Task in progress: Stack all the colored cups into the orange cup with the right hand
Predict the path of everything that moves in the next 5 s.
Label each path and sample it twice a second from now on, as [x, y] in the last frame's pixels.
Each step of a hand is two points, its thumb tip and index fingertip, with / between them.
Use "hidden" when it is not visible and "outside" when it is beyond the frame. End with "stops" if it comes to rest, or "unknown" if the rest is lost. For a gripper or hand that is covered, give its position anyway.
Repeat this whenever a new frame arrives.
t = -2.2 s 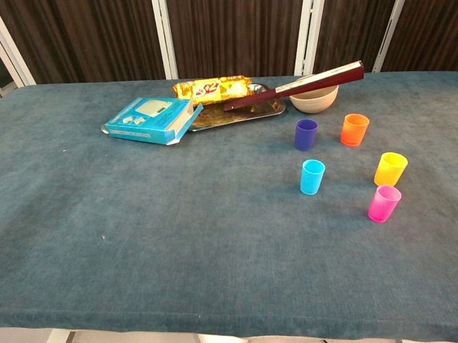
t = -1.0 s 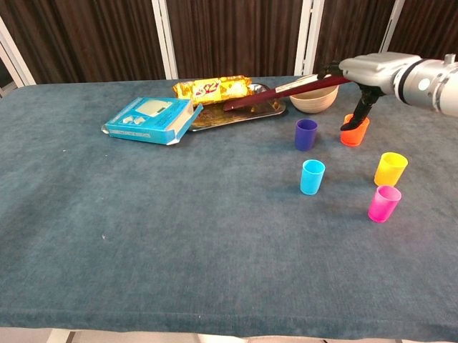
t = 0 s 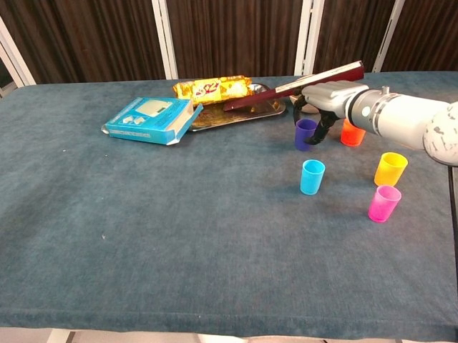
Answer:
dark blue cup: [306, 135] [324, 113] [364, 80] [367, 100] [356, 117] [355, 129] stops
yellow cup: [390, 169] [390, 169] [390, 169] [390, 169] [390, 169] [390, 169] [390, 169] [390, 169] [389, 151] [374, 86] [363, 103]
five-fingered robot hand: [306, 141]/[296, 125] [322, 119]/[315, 101] [362, 84]/[356, 63] [365, 104]/[358, 89] [358, 112]/[347, 88] [385, 130]/[357, 89] [415, 165]/[378, 126] [399, 177]/[377, 159] [394, 159]/[379, 141] [374, 93]/[368, 73] [363, 109]/[357, 91]

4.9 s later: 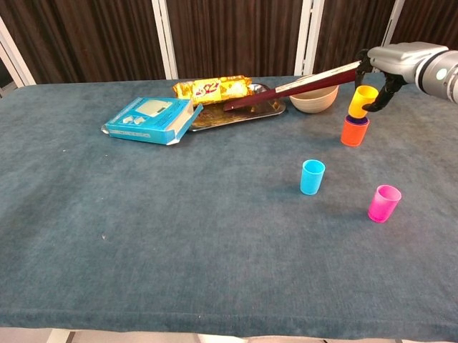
yellow cup: [363, 101] [361, 109] [354, 128] hidden [354, 128] stops
light blue cup: [312, 177] [312, 177] [312, 177] [312, 177] [312, 177] [317, 150] [340, 104] [360, 100] [356, 117] [354, 127] [354, 127]
five-fingered robot hand: [363, 107]/[357, 89] [364, 114]/[356, 98] [346, 127]/[322, 82] [324, 180]/[295, 146] [319, 187]/[301, 168] [317, 157]/[307, 143] [338, 110]/[332, 93] [361, 104]/[355, 84] [364, 113]/[354, 91] [359, 117]/[341, 78] [406, 200]/[355, 157]

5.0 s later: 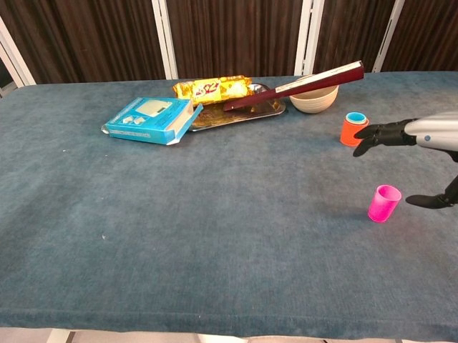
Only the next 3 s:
pink cup: [384, 204] [383, 202] [380, 203] [376, 184] [370, 141] [369, 91] [362, 104]
five-fingered robot hand: [406, 199]/[354, 155] [394, 205]/[364, 181] [388, 209]/[367, 194] [381, 191]/[365, 176] [373, 148]/[361, 133] [369, 96]/[363, 80] [362, 110]/[356, 94]

